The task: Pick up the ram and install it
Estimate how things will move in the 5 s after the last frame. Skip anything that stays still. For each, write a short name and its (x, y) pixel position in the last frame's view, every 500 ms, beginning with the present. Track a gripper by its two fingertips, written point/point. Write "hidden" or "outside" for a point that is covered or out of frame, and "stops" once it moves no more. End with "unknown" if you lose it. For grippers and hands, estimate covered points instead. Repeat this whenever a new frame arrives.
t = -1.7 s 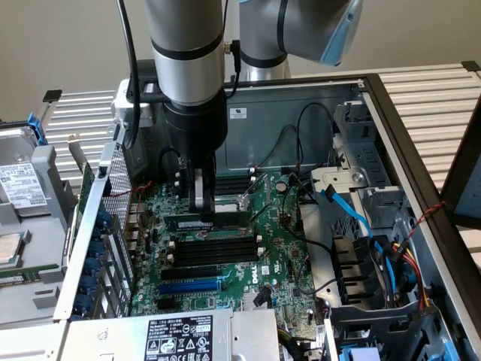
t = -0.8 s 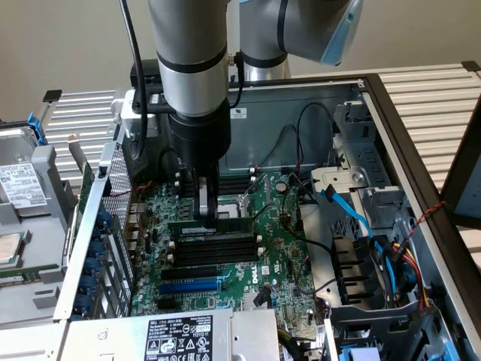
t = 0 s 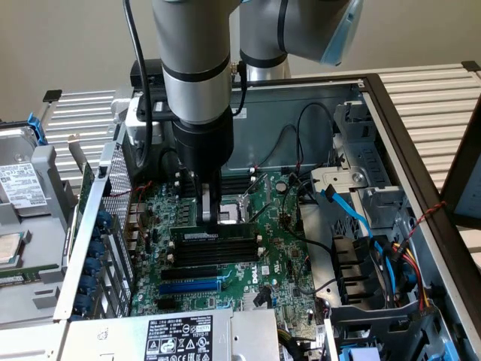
green RAM stick: (212, 233) (212, 235) (212, 236) (213, 238) (213, 239) (214, 240) (214, 240) stops
black robot gripper: (212, 233)/(211, 229) (212, 235)/(211, 231) (212, 236)/(212, 233) (213, 238)/(212, 234) (213, 239)/(212, 235) (214, 240)/(213, 236) (215, 240)/(214, 236) stops

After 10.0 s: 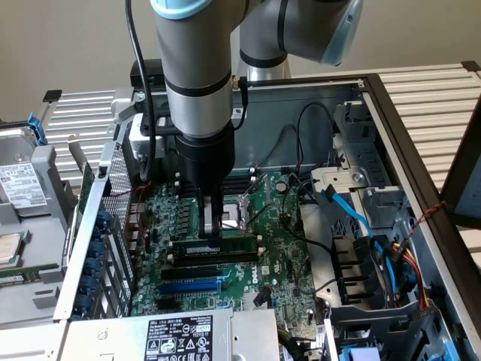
black robot gripper: (214, 247)/(213, 243) (214, 247)/(213, 243) (214, 247)/(213, 243) (214, 247)/(213, 244) (214, 248)/(213, 244) (214, 248)/(213, 244) (214, 249)/(213, 244) (214, 248)/(213, 242) (214, 246)/(213, 237) (214, 243)/(213, 231) (214, 241)/(213, 226)

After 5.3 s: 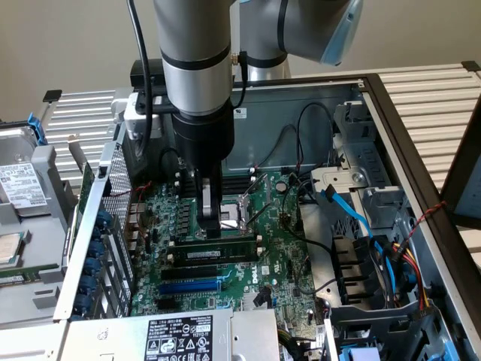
black robot gripper: (213, 237)/(213, 222) (213, 234)/(213, 223) (213, 232)/(213, 225) (213, 231)/(213, 226) (215, 232)/(215, 228) (217, 234)/(216, 229) (219, 235)/(218, 231) (219, 238)/(218, 233) (218, 240)/(217, 235) stops

